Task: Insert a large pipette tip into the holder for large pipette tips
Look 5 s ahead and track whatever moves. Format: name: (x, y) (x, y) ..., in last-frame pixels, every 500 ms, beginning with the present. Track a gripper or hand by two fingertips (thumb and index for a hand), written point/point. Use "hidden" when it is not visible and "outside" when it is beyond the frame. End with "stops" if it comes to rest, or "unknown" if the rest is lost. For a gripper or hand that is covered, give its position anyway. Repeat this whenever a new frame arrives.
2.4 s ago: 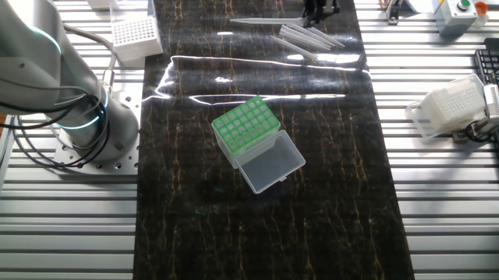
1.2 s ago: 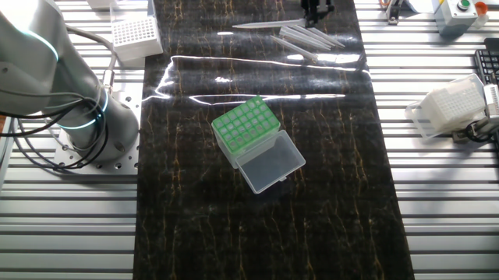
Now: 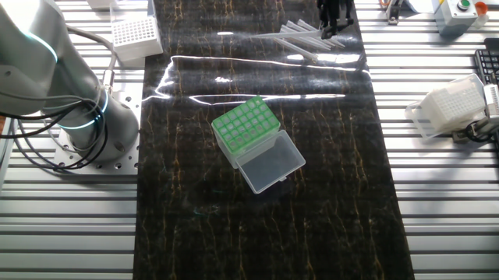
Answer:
large translucent pipette tip: (293, 35) (295, 34) (302, 37) (311, 56) (311, 69) (307, 70) stops
gripper: (323, 33)/(324, 36) (326, 31)/(327, 35) (335, 39)/(335, 42) (337, 62)/(337, 65) (334, 72)/(334, 75) (331, 73)/(331, 76) (328, 72)/(328, 74) stops

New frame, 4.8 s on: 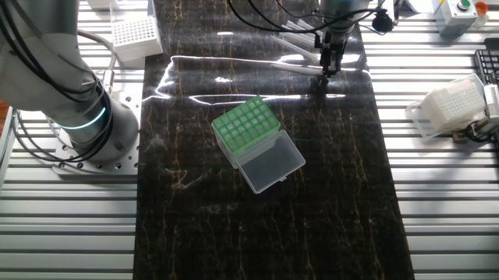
green tip holder box with clear lid: (257, 144) (257, 144) (257, 144) (257, 144) (257, 144) (257, 144) (307, 141) (338, 140) stops
human hand: outside outside outside outside outside (206, 72)/(232, 75) (259, 140)/(302, 98) (245, 67)/(267, 56) outside outside outside

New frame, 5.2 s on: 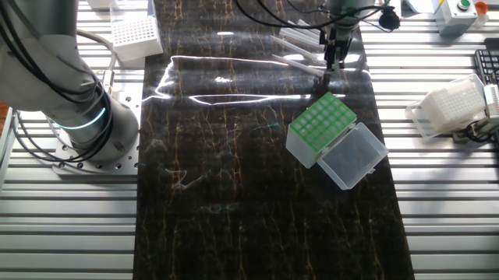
large translucent pipette tip: (301, 66) (301, 66) (301, 66) (301, 66) (301, 66) (301, 66) (301, 65) (302, 63) (304, 60) (306, 59) (313, 64)

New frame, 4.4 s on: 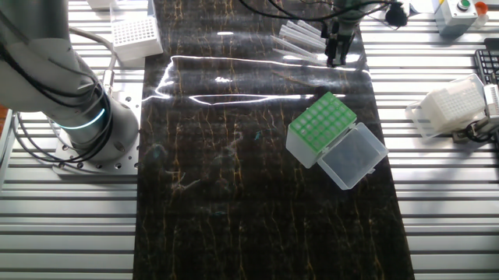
large translucent pipette tip: (305, 58) (312, 63) (317, 58) (327, 52) (340, 60) (347, 72) (347, 64) (344, 49) (339, 44) (331, 50) (323, 80)
gripper: (333, 65)/(333, 68) (336, 66)/(337, 68) (342, 57)/(343, 59) (359, 49)/(360, 52) (368, 52)/(369, 55) (381, 70)/(382, 73) (377, 58)/(379, 61) (373, 48)/(374, 51) (367, 38)/(368, 41) (362, 57)/(362, 60) (357, 83)/(357, 86)

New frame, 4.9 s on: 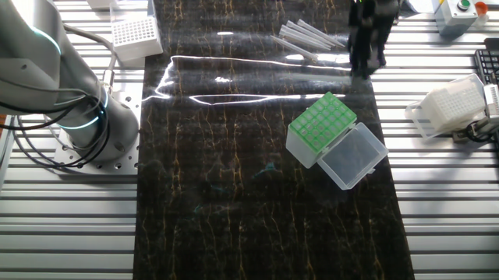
large translucent pipette tip: (323, 78) (325, 90) (329, 97) (332, 95) (332, 93) (332, 91) (332, 87) (332, 85) (334, 89) (338, 99) (343, 109)
gripper: (355, 79)/(356, 82) (359, 93)/(360, 96) (361, 92)/(363, 95) (364, 90)/(366, 93) (363, 90)/(364, 93) (363, 90)/(364, 93) (364, 89)/(365, 92) (364, 89)/(364, 92) (362, 89)/(363, 92) (364, 91)/(364, 94) (373, 107)/(374, 111)

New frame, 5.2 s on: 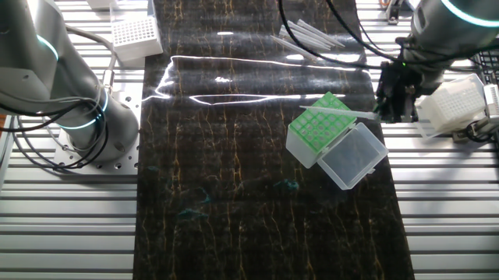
large translucent pipette tip: (345, 113) (354, 110) (361, 107) (368, 105) (374, 103) (373, 102) (377, 115) stops
gripper: (378, 113)/(378, 117) (391, 104)/(392, 108) (402, 94)/(404, 98) (408, 84)/(410, 87) (409, 87)/(411, 90) (409, 92)/(410, 95) (417, 105)/(418, 109) (416, 110)/(417, 114) (417, 112)/(418, 115) (413, 106)/(415, 109) (416, 106)/(417, 110)

